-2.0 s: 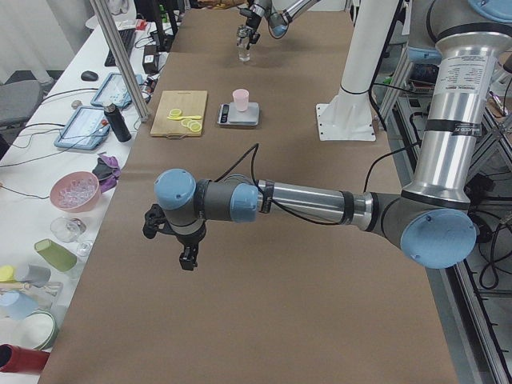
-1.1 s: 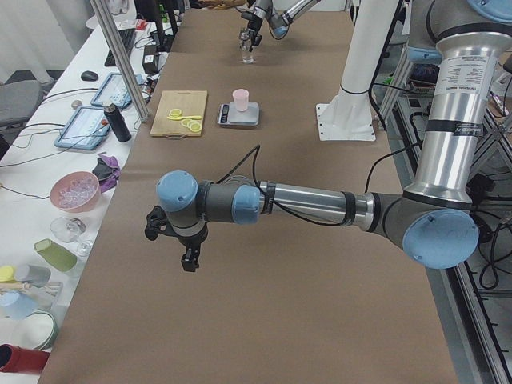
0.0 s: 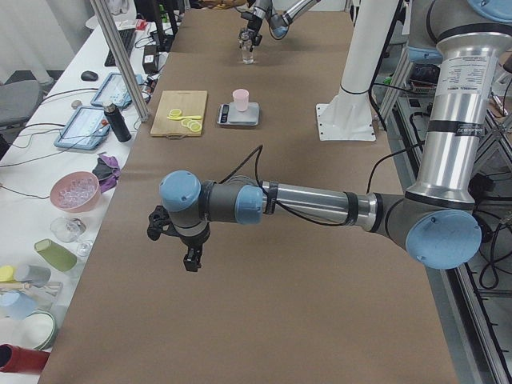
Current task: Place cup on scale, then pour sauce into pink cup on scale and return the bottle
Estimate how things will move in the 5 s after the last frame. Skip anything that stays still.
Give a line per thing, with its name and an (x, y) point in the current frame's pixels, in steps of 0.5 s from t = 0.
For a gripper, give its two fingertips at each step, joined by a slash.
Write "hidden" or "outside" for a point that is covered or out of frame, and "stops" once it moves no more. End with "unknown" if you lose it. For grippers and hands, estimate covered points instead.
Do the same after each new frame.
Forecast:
robot's right gripper: (251, 54)/(242, 51) (252, 53)/(241, 49) (253, 52)/(242, 49) (255, 51)/(244, 48) (258, 49)/(247, 46) (261, 42)/(251, 40) (254, 30)/(246, 28) (239, 22)/(235, 19) (231, 17)/(232, 12) (233, 17)/(236, 11) (242, 17)/(246, 10)

